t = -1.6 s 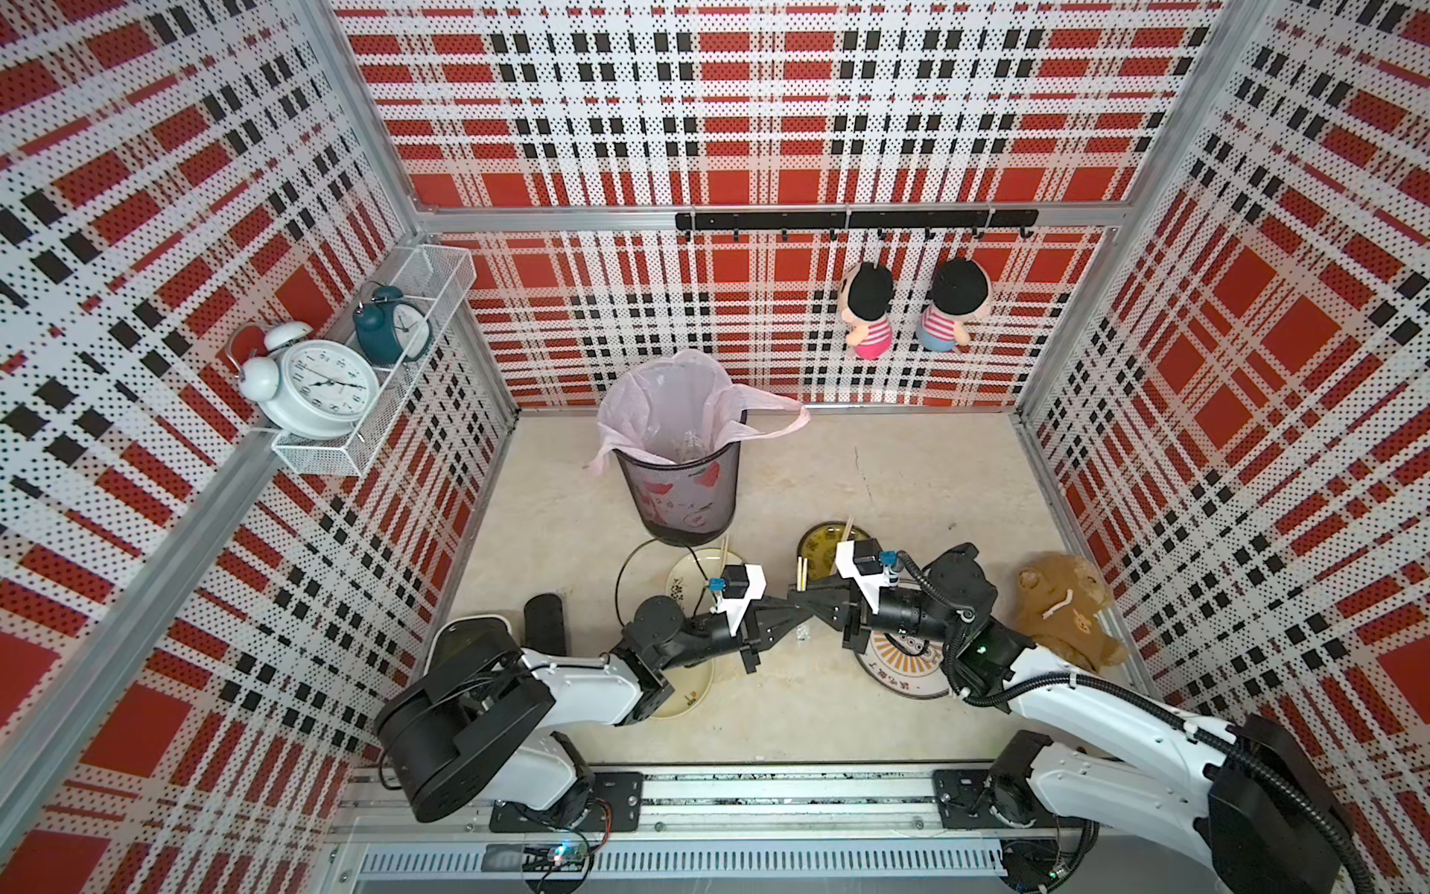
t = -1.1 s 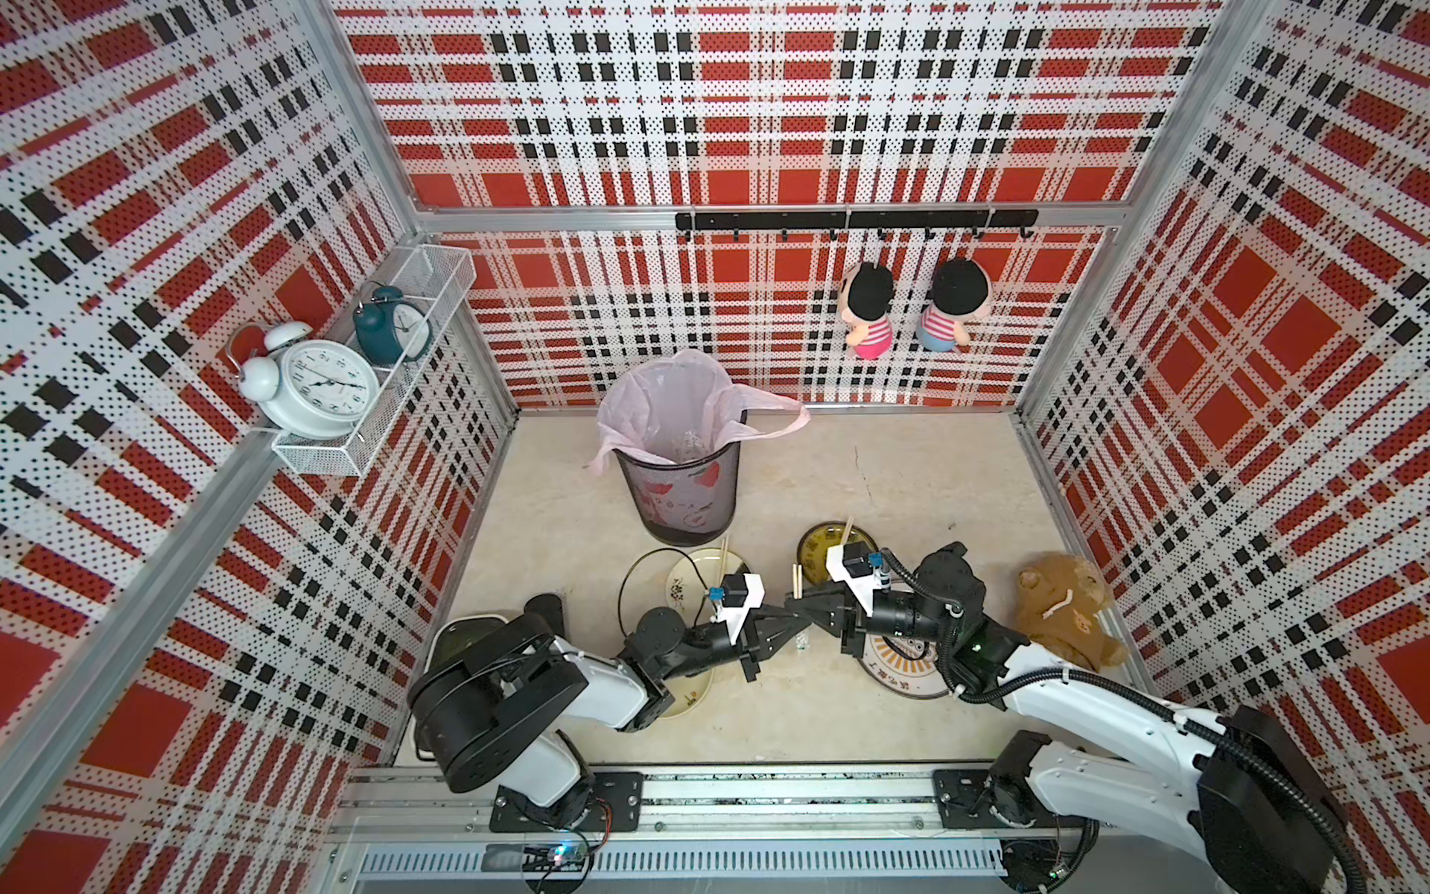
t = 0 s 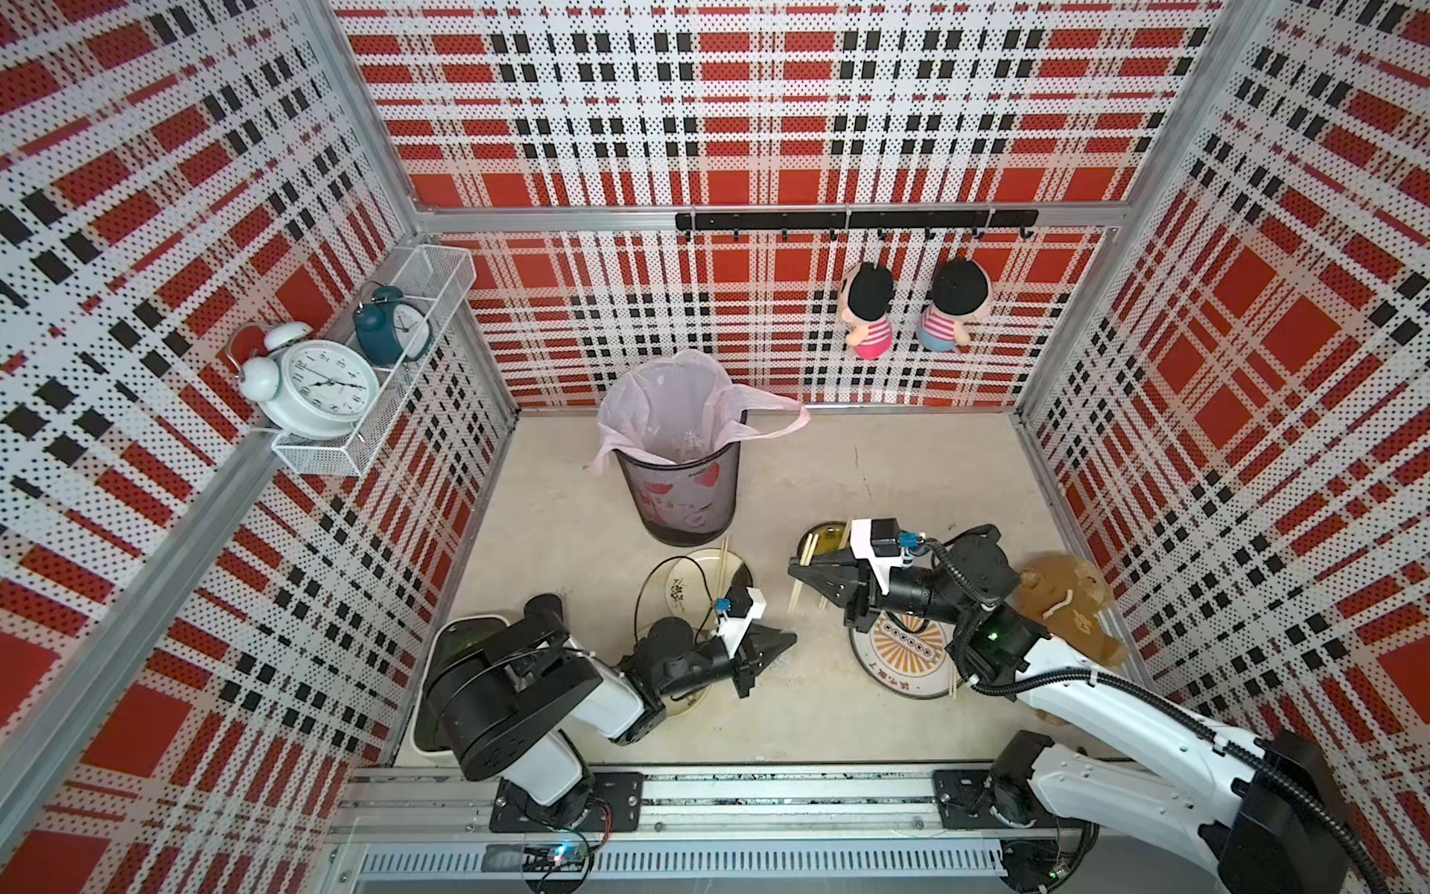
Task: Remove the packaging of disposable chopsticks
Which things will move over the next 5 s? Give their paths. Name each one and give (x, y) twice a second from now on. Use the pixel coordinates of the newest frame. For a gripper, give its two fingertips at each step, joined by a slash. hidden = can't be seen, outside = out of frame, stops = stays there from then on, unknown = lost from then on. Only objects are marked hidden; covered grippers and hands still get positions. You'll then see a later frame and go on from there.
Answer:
clear plastic chopstick wrapper: (791, 650) (749, 519) (713, 405) hidden hidden hidden hidden hidden hidden hidden hidden
robot's left gripper: (794, 638)/(794, 639) (768, 546)/(769, 547) (692, 375)/(693, 375) (673, 368)/(680, 367) (654, 378)/(683, 373) (635, 384)/(663, 378) (699, 382)/(731, 382) (708, 392)/(739, 393) (710, 391)/(742, 392) (711, 400)/(743, 401) (712, 401)/(749, 403)

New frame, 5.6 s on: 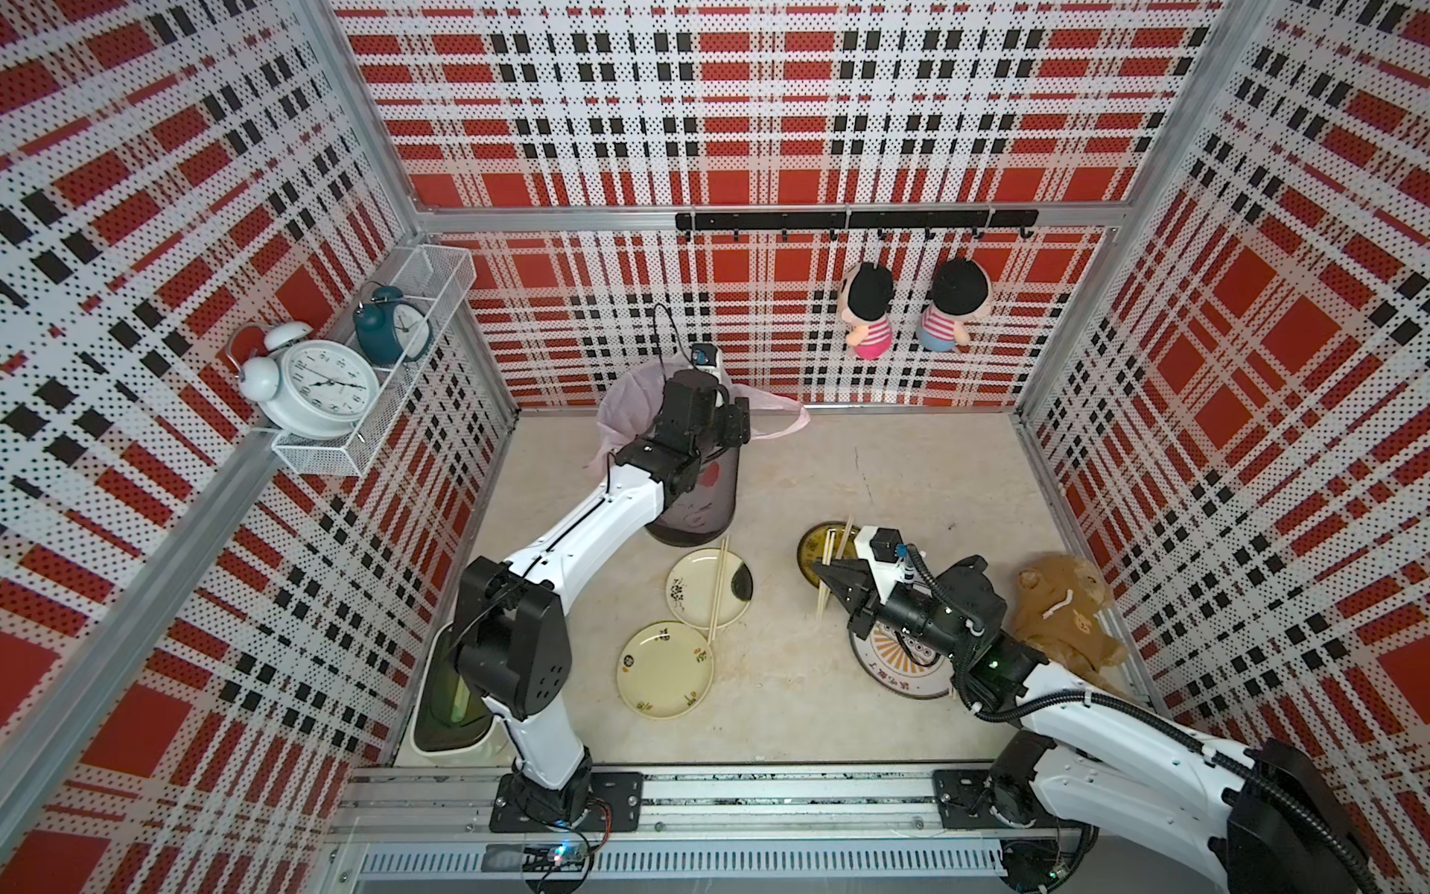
pair of wooden chopsticks: (825, 570) (825, 570) (825, 570) (823, 571) (804, 581) (763, 603) (722, 626) (686, 648) (670, 662) stops
robot's left gripper: (709, 402)/(748, 404) (704, 402)/(753, 404) (675, 387)/(726, 384) (654, 385)/(690, 379) (623, 417)/(683, 408) (600, 496)/(651, 485) (646, 580)/(686, 572) (629, 602)/(664, 588) (616, 616)/(649, 600) (623, 618)/(656, 604) (634, 620)/(666, 609)
robot's right gripper: (814, 565)/(817, 563) (815, 565)/(817, 562) (815, 565)/(817, 562) (815, 565)/(817, 562) (800, 563)/(802, 561) (749, 581)/(751, 579) (711, 608)/(713, 607) (675, 629)/(677, 630) (658, 641)/(660, 641) (654, 648)/(656, 648) (653, 651)/(655, 652)

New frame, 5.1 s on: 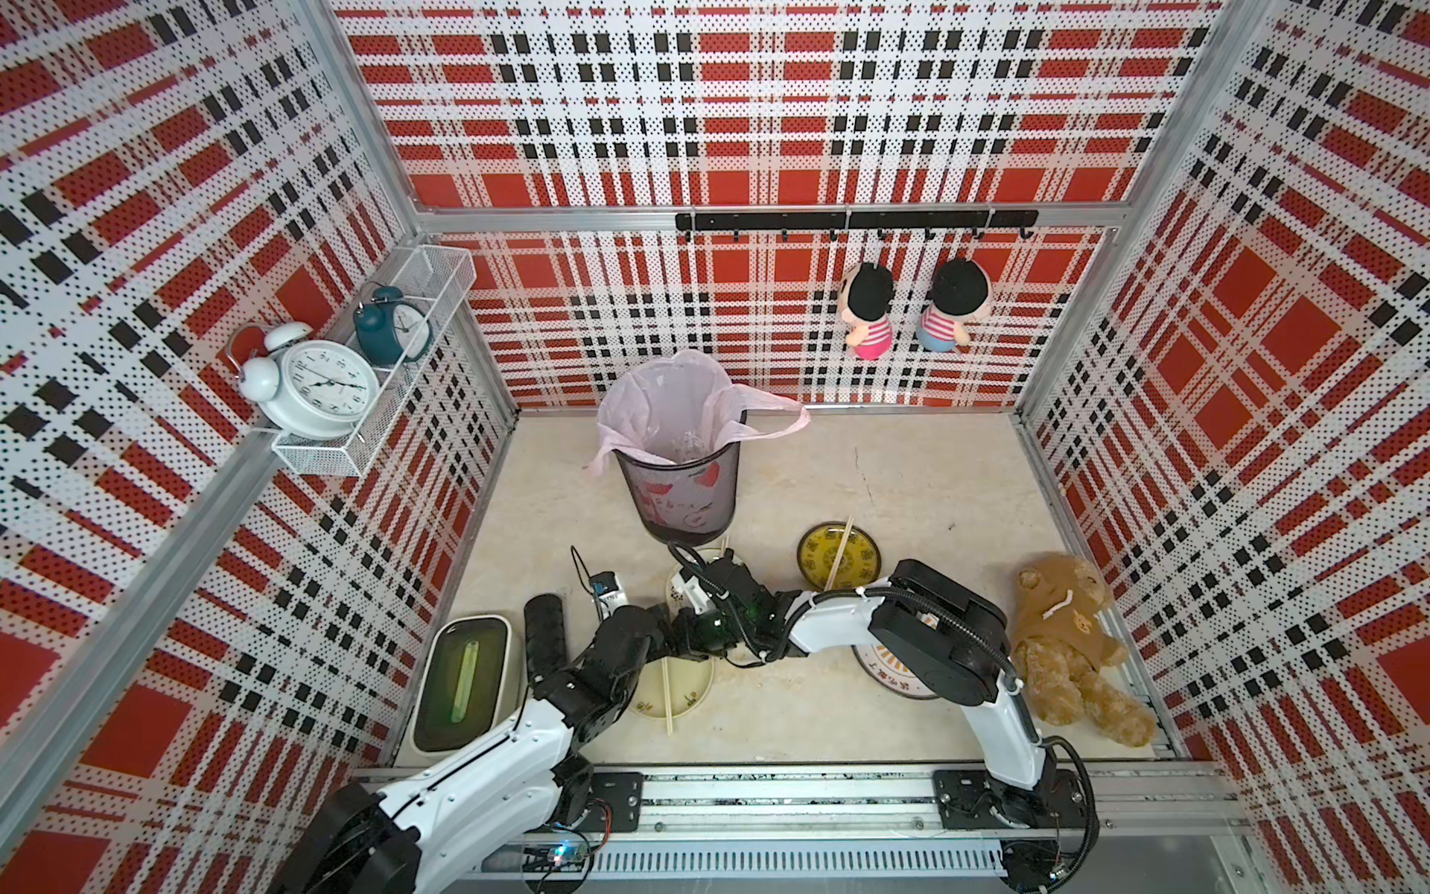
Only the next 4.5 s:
robot's left gripper: (635, 619)/(666, 608) (638, 620)/(667, 609) (639, 619)/(668, 609) (639, 620)/(669, 610) (638, 620)/(671, 609) (634, 612)/(671, 600) (636, 582)/(686, 568) (584, 533)/(638, 516) (536, 554)/(594, 534) (528, 542)/(585, 524)
robot's right gripper: (653, 651)/(655, 652) (654, 653)/(656, 653) (654, 653)/(659, 654) (655, 654)/(662, 655) (660, 654)/(668, 655) (664, 644)/(675, 645) (700, 597)/(727, 591) (858, 486)/(915, 486) (934, 531)/(994, 534) (945, 520)/(1003, 529)

